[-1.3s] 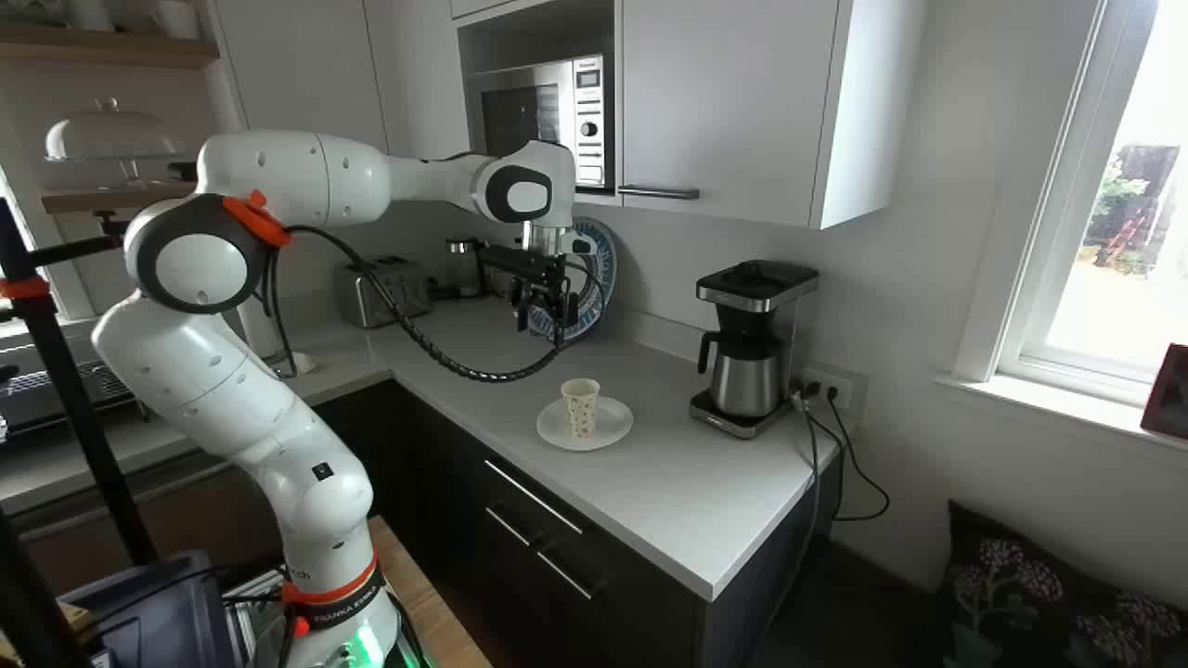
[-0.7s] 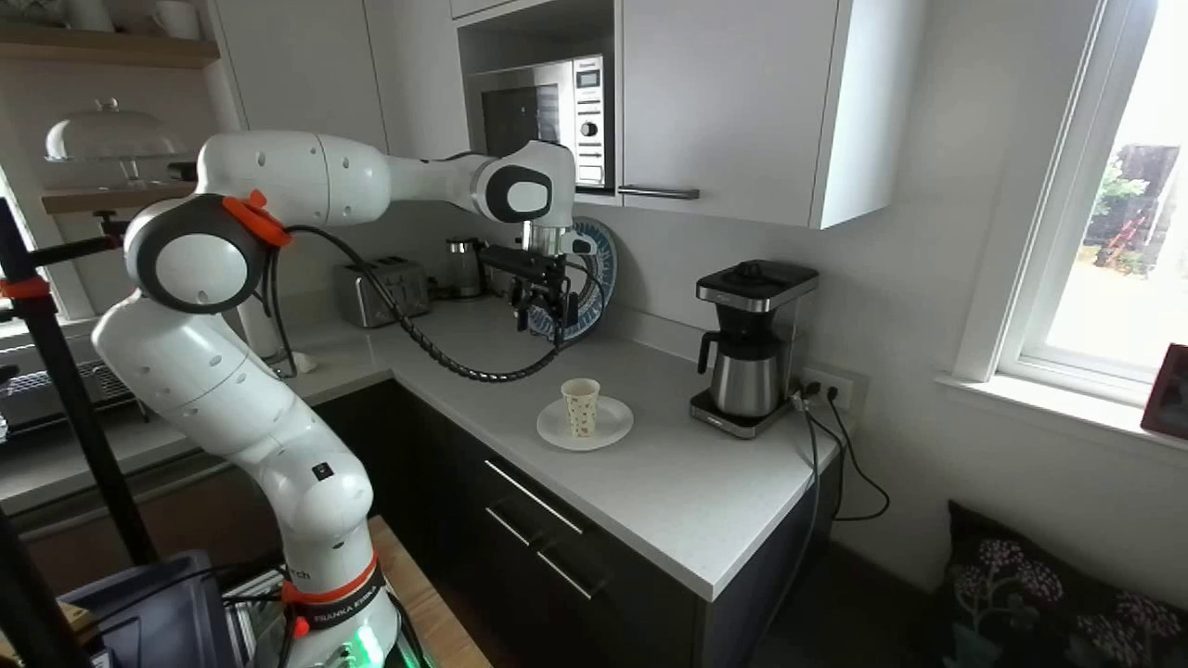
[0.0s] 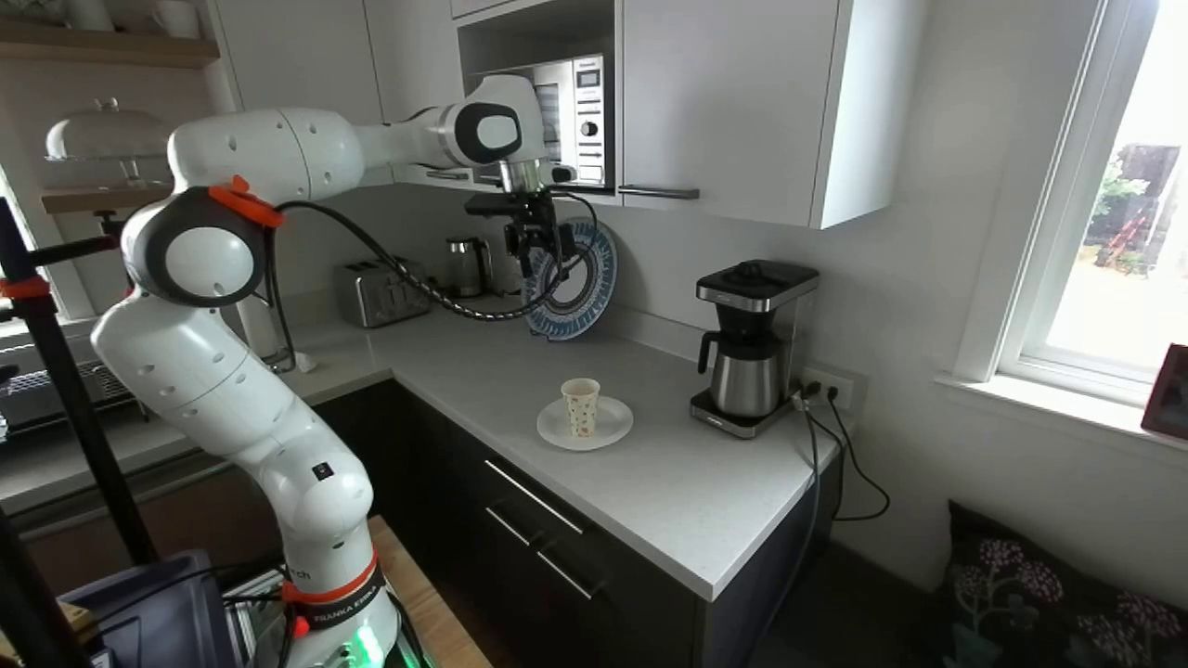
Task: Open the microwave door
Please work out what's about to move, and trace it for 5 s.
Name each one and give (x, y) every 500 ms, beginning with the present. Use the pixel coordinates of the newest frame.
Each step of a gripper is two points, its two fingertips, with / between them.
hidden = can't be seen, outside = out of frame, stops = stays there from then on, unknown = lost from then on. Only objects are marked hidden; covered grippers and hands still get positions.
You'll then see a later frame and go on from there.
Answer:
gripper: (565, 281)/(531, 278) (558, 240)/(529, 247) (570, 216)/(543, 222) (574, 203)/(547, 209) (584, 184)/(561, 187) (588, 181)/(581, 182) (593, 177)/(592, 177) stops

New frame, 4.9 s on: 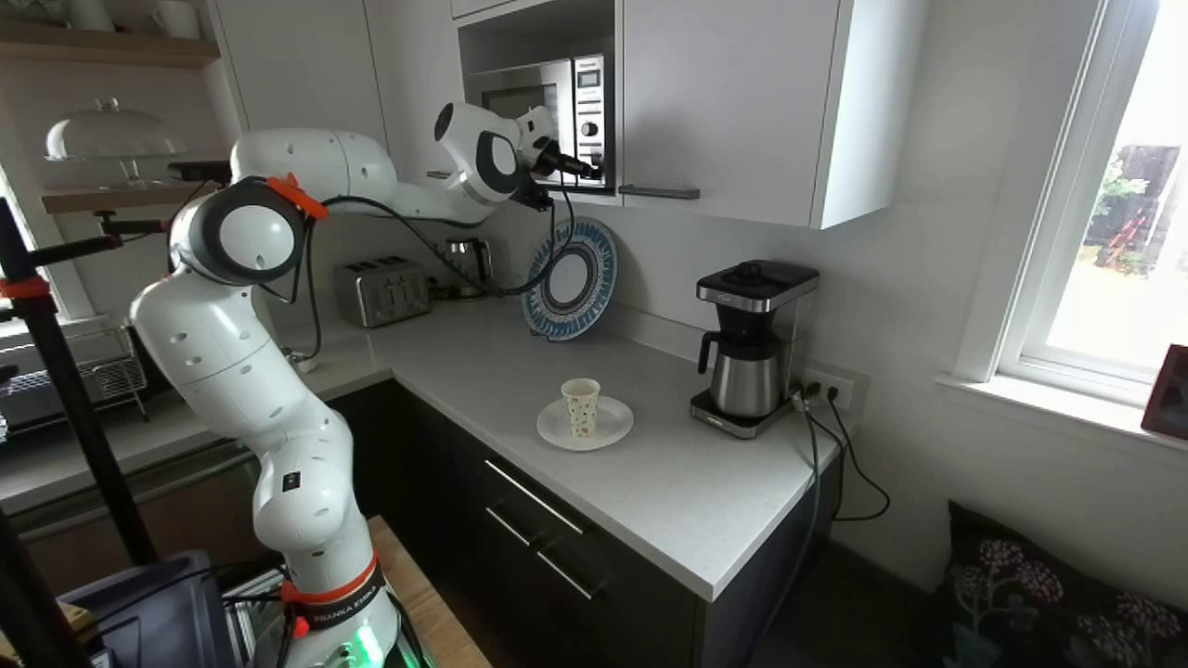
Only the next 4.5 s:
gripper: (597, 175)/(596, 175) (598, 175)/(598, 175) (598, 174)/(598, 174) (600, 177)/(594, 177) (595, 161)/(573, 163) (580, 146)/(548, 150) (551, 134)/(519, 139) (530, 109)/(498, 118) (514, 89)/(485, 102) (509, 83)/(480, 97)

